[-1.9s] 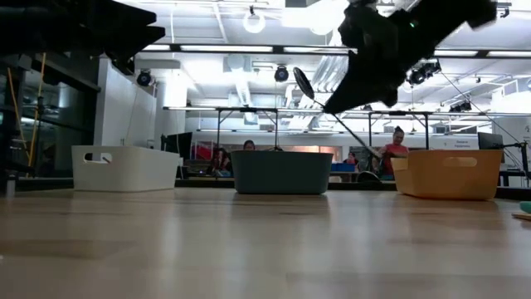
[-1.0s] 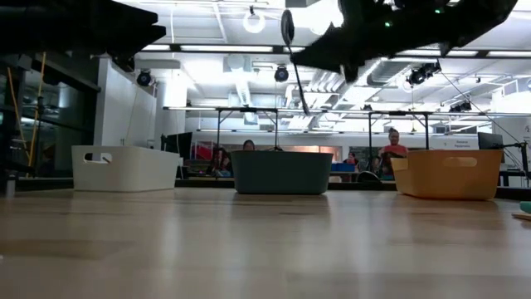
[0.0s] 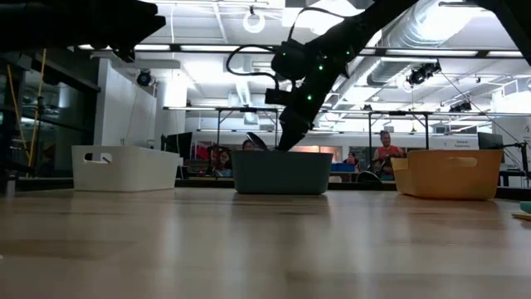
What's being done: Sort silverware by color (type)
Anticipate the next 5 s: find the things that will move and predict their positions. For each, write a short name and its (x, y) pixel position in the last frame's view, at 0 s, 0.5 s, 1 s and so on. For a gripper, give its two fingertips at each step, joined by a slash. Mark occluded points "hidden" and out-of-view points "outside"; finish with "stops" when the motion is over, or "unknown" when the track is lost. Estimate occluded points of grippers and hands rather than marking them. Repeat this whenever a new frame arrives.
copper-coloured spoon: (523, 217) (523, 217) (523, 217) (523, 217) (523, 217) (523, 217) (523, 217) (514, 217) (474, 222) (439, 227) (427, 230)
green-handled spoon: (526, 207) (526, 207) (526, 207) (526, 207) (526, 207) (526, 207) (528, 207) (519, 207) (491, 211) (477, 213) (477, 213)
robot's right gripper: (279, 153)/(279, 153) (285, 158)/(286, 158) (291, 122)/(294, 125) (450, 36)/(432, 72) outside outside outside outside outside (447, 215)/(447, 215) (408, 81)/(408, 81)

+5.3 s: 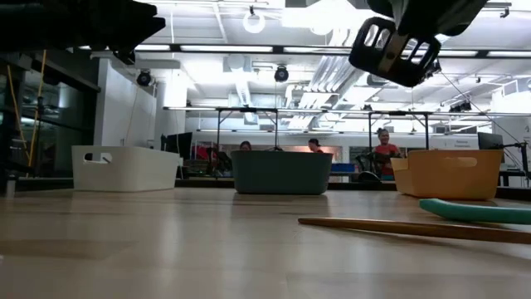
copper-coloured spoon: (427, 230) (427, 230) (427, 230) (400, 210) (353, 177) (307, 144) (280, 111) (265, 78) (248, 61) (237, 68) (236, 72)
robot's left gripper: (165, 21)/(158, 11) (165, 19)/(158, 10) (165, 21)/(158, 11) (165, 20)/(158, 11) (165, 19)/(158, 10) (160, 8)/outside (164, 21)/(159, 11) (178, 49)/(172, 31) (212, 50)/(209, 34) (242, 51)/(244, 34) (235, 41)/(236, 40)
robot's right gripper: (412, 32)/(410, 36) outside/(370, 73) outside/(520, 196) outside (425, 228)/(424, 228) (318, 158)/(318, 158) (264, 91)/(264, 91) (254, 66)/(254, 67) (253, 66)/(253, 67) (233, 82)/(234, 82) (235, 85)/(235, 85)

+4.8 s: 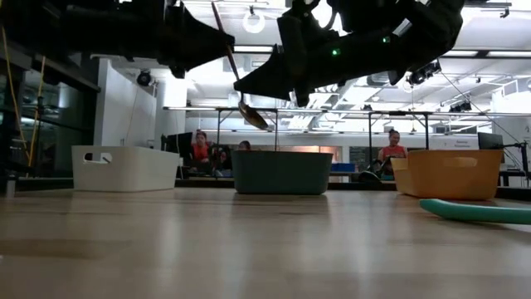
copper-coloured spoon: (237, 71) (234, 73) (200, 87) (166, 102) (133, 116) (127, 141) (121, 154) hidden hidden hidden hidden
robot's left gripper: (235, 49)/(236, 42) (235, 46)/(235, 45) (198, 69)/(198, 69) (168, 40)/(168, 40) (154, 104)/(155, 104) (147, 132)/(148, 133) (142, 139)/(146, 141) (182, 81)/(187, 78) (180, 39)/(175, 28) stops
robot's right gripper: (236, 87)/(236, 87) (234, 82)/(236, 84) (244, 78)/(250, 85) (251, 81)/(257, 87) (252, 82)/(258, 88) (252, 82)/(258, 88) (252, 82)/(258, 88) (252, 83)/(258, 88) (244, 59)/(248, 68) (286, 103)/(291, 114) (450, 159)/(464, 164)

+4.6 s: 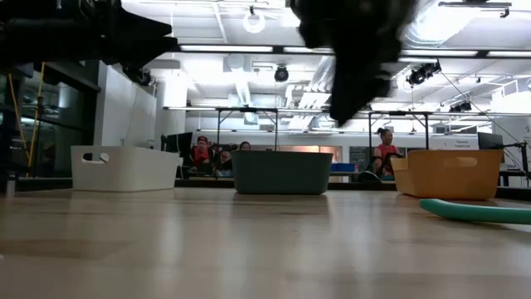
robot's right gripper: (325, 118)/(331, 128) (459, 171)/(475, 173) (506, 241)/(518, 232) (509, 241)/(512, 238) (509, 242)/(512, 239) stops

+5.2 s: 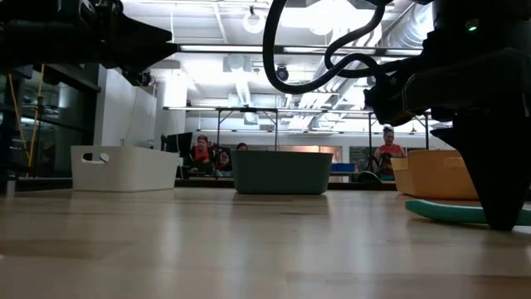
green-handled spoon: (470, 213) (470, 213) (470, 213) (451, 196) (391, 156) (309, 126) (290, 89) (266, 61) (267, 64) (352, 100) (383, 112)
robot's left gripper: (178, 47)/(173, 37) (178, 47)/(173, 37) (178, 47)/(173, 37) (175, 23)/(170, 12) outside (144, 11)/outside (155, 32)/(149, 21) (177, 34)/(173, 24) (179, 35)/(175, 23) (174, 25)/(166, 11) (173, 24)/(164, 10)
robot's right gripper: (511, 245)/(514, 242) (511, 245)/(514, 242) (511, 245)/(513, 242) (483, 221)/(485, 219) (322, 138)/(326, 141) (291, 118)/(294, 119) (280, 60)/(281, 65) (258, 31)/(259, 34) (258, 32)/(259, 35) (338, 88)/(342, 88) (373, 89)/(377, 88)

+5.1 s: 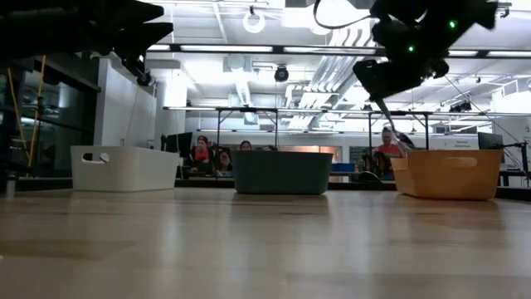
robot's left gripper: (173, 25)/(164, 11) (173, 27)/(165, 13) (173, 27)/(165, 13) (173, 27)/(165, 13) (174, 29)/(166, 16) (177, 36)/(172, 25) (177, 36)/(172, 26) (179, 40)/(175, 31) (157, 21)/(152, 10) (128, 12)/(119, 1) (126, 11)/(116, 1)
robot's right gripper: (373, 95)/(377, 94) (414, 139)/(418, 138) (423, 153)/(430, 152) (404, 146)/(411, 146) (321, 60)/(321, 70) (304, 40)/(303, 48) (304, 37)/(303, 46) (304, 38)/(303, 48) (304, 51)/(304, 59) stops

